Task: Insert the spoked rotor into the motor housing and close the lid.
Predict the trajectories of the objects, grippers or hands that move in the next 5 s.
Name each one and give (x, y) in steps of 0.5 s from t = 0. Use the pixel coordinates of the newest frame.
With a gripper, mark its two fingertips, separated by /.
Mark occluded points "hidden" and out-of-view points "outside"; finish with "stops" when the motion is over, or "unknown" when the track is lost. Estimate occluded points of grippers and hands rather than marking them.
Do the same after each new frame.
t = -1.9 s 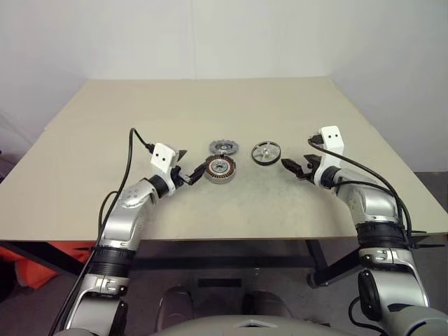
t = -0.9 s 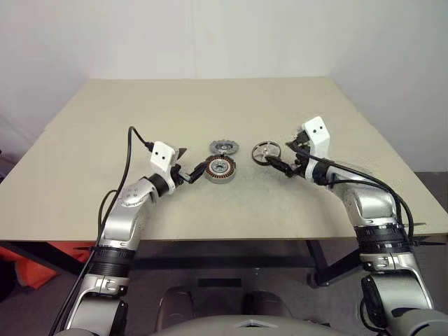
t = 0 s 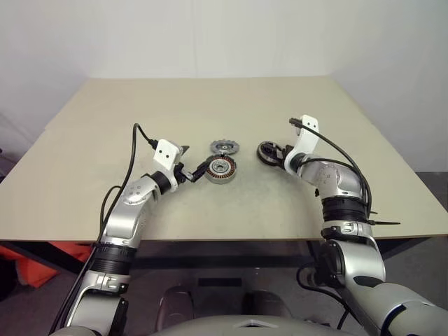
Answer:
spoked rotor: (270, 153) (271, 152) (269, 152) (272, 151) (277, 147) (283, 143) (278, 145) (248, 153) (228, 176) (237, 199) (232, 202)
left gripper: (214, 158)/(190, 146) (211, 166)/(190, 152) (210, 167)/(189, 153) (210, 168)/(189, 153) (211, 169)/(189, 154) (211, 170)/(190, 154) (211, 170)/(190, 155) (208, 171)/(187, 157) (173, 170)/(149, 158) (160, 170)/(134, 159) (163, 169)/(139, 157)
right gripper: (266, 148)/(277, 150) (267, 148)/(274, 150) (266, 150)/(272, 150) (269, 149)/(273, 149) (274, 146)/(278, 145) (279, 142)/(283, 142) (275, 144)/(279, 143) (246, 150)/(249, 148) (226, 173)/(228, 171) (234, 196)/(236, 193) (229, 199)/(233, 195)

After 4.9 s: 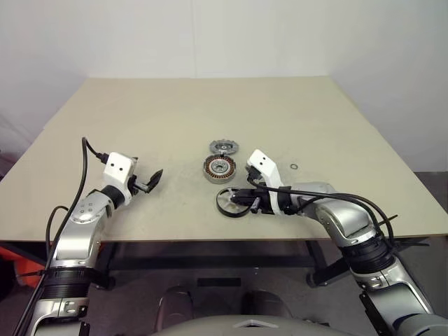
motor housing with copper coils: (220, 169) (220, 169) (220, 169) (220, 169) (220, 169) (217, 168) (219, 162) (224, 154) (247, 139) (250, 154) (246, 156)
grey motor lid: (224, 147) (224, 147) (224, 147) (224, 147) (224, 147) (221, 146) hidden hidden hidden (266, 152) (244, 138)
left gripper: (163, 169)/(139, 158) (164, 168)/(139, 156) (179, 168)/(156, 155) (191, 168)/(169, 155) stops
right gripper: (230, 199)/(233, 196) (223, 201)/(230, 190) (225, 180)/(235, 166) (232, 165)/(240, 148) (258, 178)/(251, 166) (238, 177)/(231, 163) (233, 171)/(227, 160) (233, 163)/(228, 155) (257, 146)/(253, 139) (271, 168)/(266, 159) (274, 174)/(267, 163)

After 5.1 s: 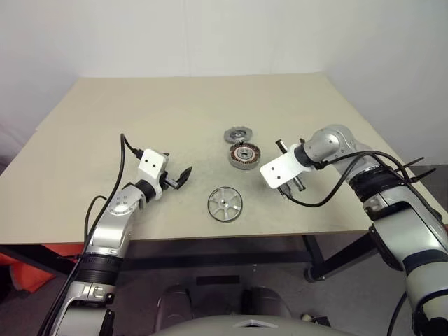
motor housing with copper coils: (244, 156) (245, 156) (245, 157) (244, 157) (251, 153) (253, 150) (250, 169) (254, 173) stops
grey motor lid: (238, 134) (239, 136) (238, 136) (237, 136) (265, 129) (257, 136) (248, 146) stops
left gripper: (193, 166)/(169, 153) (192, 165)/(169, 153) (191, 166)/(168, 154) (190, 168)/(167, 155) (189, 167)/(166, 155) (189, 167)/(166, 155) (190, 168)/(167, 155) (190, 168)/(167, 156) (192, 168)/(169, 156) (201, 169)/(179, 156) (211, 170)/(189, 156)
right gripper: (274, 174)/(267, 163) (260, 166)/(253, 153) (258, 166)/(249, 151) (255, 166)/(249, 155) (256, 162)/(253, 155) (261, 159)/(257, 152) (264, 175)/(260, 169) (270, 178)/(265, 169) (273, 179)/(266, 162) (272, 169)/(272, 157) (270, 160)/(278, 152)

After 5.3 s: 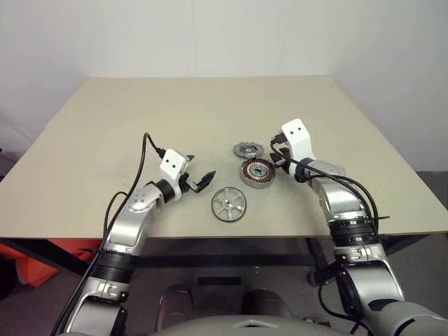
right gripper: (270, 155)/(281, 149) (282, 160)/(297, 157) (286, 166)/(301, 164) (290, 167)/(297, 166) (291, 160)/(302, 159) (289, 155)/(307, 154) (284, 161)/(303, 160) (285, 164)/(302, 163) (284, 158)/(291, 157) (256, 161)/(259, 159) (244, 166)/(246, 163)

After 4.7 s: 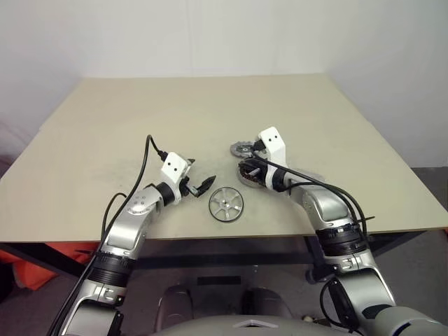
right gripper: (239, 165)/(241, 162) (248, 167)/(250, 164) (250, 169)/(252, 166) (251, 169)/(253, 167) (246, 173)/(256, 162) (249, 165)/(257, 159) (255, 162)/(257, 159) (253, 167)/(255, 165) stops

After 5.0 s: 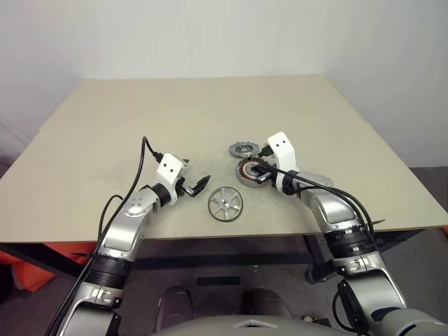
left gripper: (211, 175)/(190, 160) (211, 175)/(190, 160) (211, 176)/(190, 163) (213, 190)/(194, 182) (215, 203)/(198, 202) (227, 198)/(211, 203) (232, 196)/(219, 203) (234, 198)/(227, 202) (233, 197)/(228, 200) (231, 194)/(227, 197) (230, 191)/(227, 195)
right gripper: (251, 168)/(253, 165) (252, 169)/(254, 166) (254, 160)/(256, 158) (255, 155)/(257, 152) (256, 150)/(258, 147) (258, 149)/(260, 146) (262, 151)/(264, 148) (274, 173)/(276, 170) (277, 180)/(279, 177) stops

